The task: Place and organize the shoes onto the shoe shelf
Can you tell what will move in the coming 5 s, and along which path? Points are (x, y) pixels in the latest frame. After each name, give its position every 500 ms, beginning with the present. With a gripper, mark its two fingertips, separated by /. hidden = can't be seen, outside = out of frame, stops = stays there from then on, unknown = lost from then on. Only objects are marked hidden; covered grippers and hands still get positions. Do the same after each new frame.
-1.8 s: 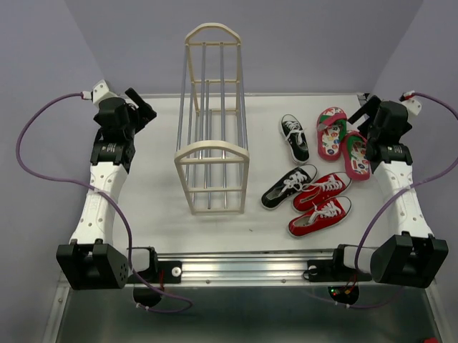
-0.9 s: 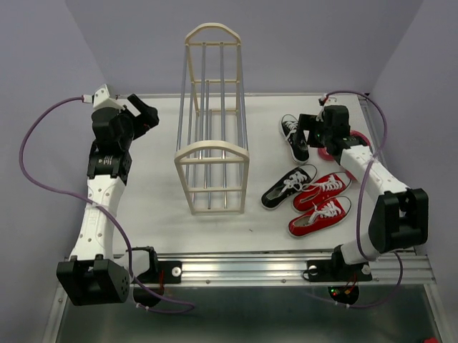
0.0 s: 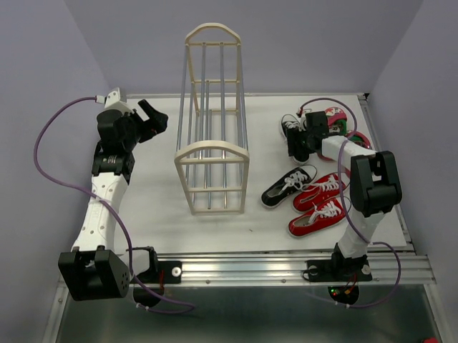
black sneaker with white laces: (295, 139) (296, 137) (281, 129) (264, 142) (251, 149) (241, 152) (230, 154) (225, 154) (223, 154) stops
robot's left gripper: (146, 124)/(166, 115) (144, 124)/(165, 115) (145, 125)/(165, 116) (151, 122)/(171, 115) (156, 124)/(175, 118) (157, 124)/(176, 118) stops
robot's right gripper: (290, 152)/(309, 149) (297, 149)/(307, 145) (287, 141)/(295, 135) (279, 152)/(283, 144) (259, 158)/(261, 149) (246, 161)/(247, 151) (240, 163)/(239, 153) (236, 160)/(236, 151) (233, 158)/(233, 148) (231, 161)/(231, 147) (233, 159)/(238, 140)

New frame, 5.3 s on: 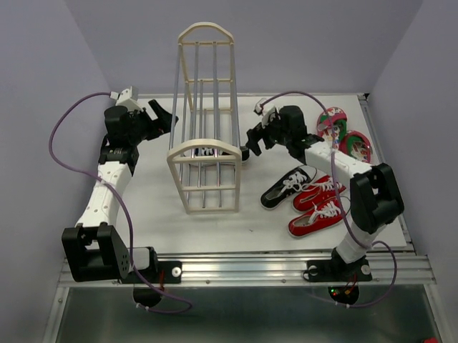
black sneaker with white laces: (288, 186) (288, 186) (289, 187) (288, 186) (285, 179) (279, 166) (280, 155) (277, 160) (268, 175) (253, 179) (243, 177)
robot's right gripper: (245, 146)/(260, 131) (273, 159)/(297, 163) (278, 180)/(303, 187) (278, 185)/(289, 188) (286, 174)/(287, 174) (275, 172)/(275, 171) (279, 162)/(279, 160) (276, 168)/(277, 166) (272, 188)/(272, 186) (258, 186)/(258, 184) (249, 186)/(248, 184)

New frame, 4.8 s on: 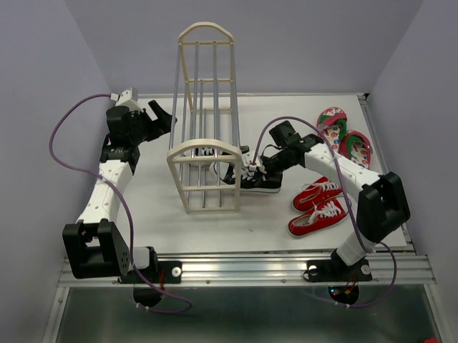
cream and metal shoe shelf: (205, 128) (205, 128) (204, 128) (201, 128) (196, 126) stops
black sneaker with white laces: (247, 177) (237, 177) (228, 175) (225, 174) (221, 179) (223, 179) (223, 178) (223, 178) (223, 178) (224, 179) (224, 183)
robot's left gripper: (157, 125)/(175, 118) (157, 125)/(176, 117) (160, 126)/(178, 118) (162, 126)/(180, 118) (166, 127)/(184, 119) (166, 127)/(184, 119) (167, 129)/(185, 121) (168, 131)/(186, 123) stops
robot's right gripper: (253, 184)/(252, 182) (243, 184)/(242, 182) (235, 182)/(234, 180) (231, 181)/(229, 174) (231, 190)/(224, 169) (231, 186)/(226, 162) (245, 178)/(245, 154) (262, 180)/(260, 159) (255, 176)/(251, 157) (245, 181)/(241, 167) (243, 175)/(243, 173)

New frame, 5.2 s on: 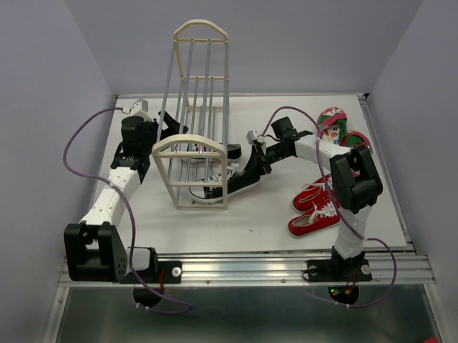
black sneaker with white laces: (224, 185) (219, 181) (218, 174) (216, 181) (214, 185) (211, 185) (210, 184) (211, 184) (213, 182) (210, 180) (205, 179)
robot's right gripper: (242, 176)/(241, 175) (232, 174)/(232, 172) (229, 164)/(230, 163) (222, 168)/(222, 167) (224, 188)/(225, 179) (219, 187)/(221, 175) (221, 186)/(223, 172) (219, 188)/(220, 173) (217, 182)/(217, 182) (215, 175)/(215, 175) (210, 177)/(210, 177)

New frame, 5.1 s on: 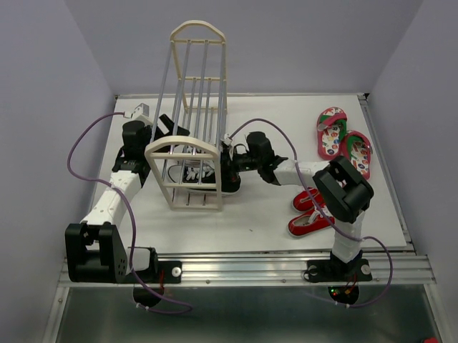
black sneaker with white laces: (204, 179) (203, 178) (201, 178) (199, 180) (198, 182) (198, 184) stops
robot's left gripper: (172, 141)/(188, 131) (172, 140)/(188, 131) (172, 140)/(188, 131) (173, 141)/(189, 131) (173, 141)/(189, 132) (172, 141)/(188, 131) (171, 140)/(187, 131) (171, 140)/(187, 131) (167, 138)/(183, 128) (148, 132)/(163, 118) (123, 107)/(138, 93)
robot's right gripper: (209, 177)/(209, 177) (207, 175)/(207, 174) (205, 177)/(206, 172) (203, 176)/(203, 176) (201, 180)/(201, 179) (201, 185)/(203, 166) (203, 183)/(206, 165) (217, 163)/(228, 147) (228, 145)/(242, 134) (237, 140)/(254, 133) (256, 138)/(275, 138)

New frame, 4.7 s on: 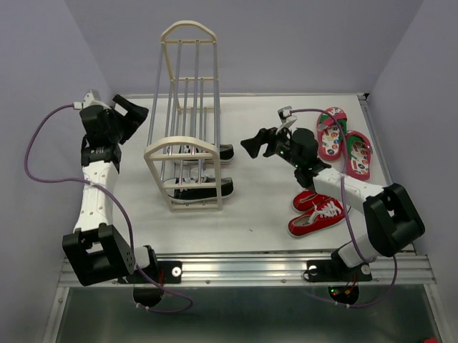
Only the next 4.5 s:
pink and green patterned sandal: (331, 134) (331, 134) (331, 134) (331, 134) (331, 134) (331, 134) (331, 134) (330, 133) (322, 133) (300, 117)
robot's left gripper: (132, 125)/(146, 109) (138, 105)/(153, 94) (154, 107)/(166, 100) (160, 102)/(165, 100) stops
robot's right gripper: (242, 140)/(260, 134) (264, 139)/(285, 141) (300, 145)/(324, 153) (315, 150)/(337, 158) (322, 150)/(344, 157) (322, 152)/(345, 160) (320, 146)/(343, 151) (320, 146)/(342, 149) (319, 149)/(336, 149) (306, 140)/(323, 132)

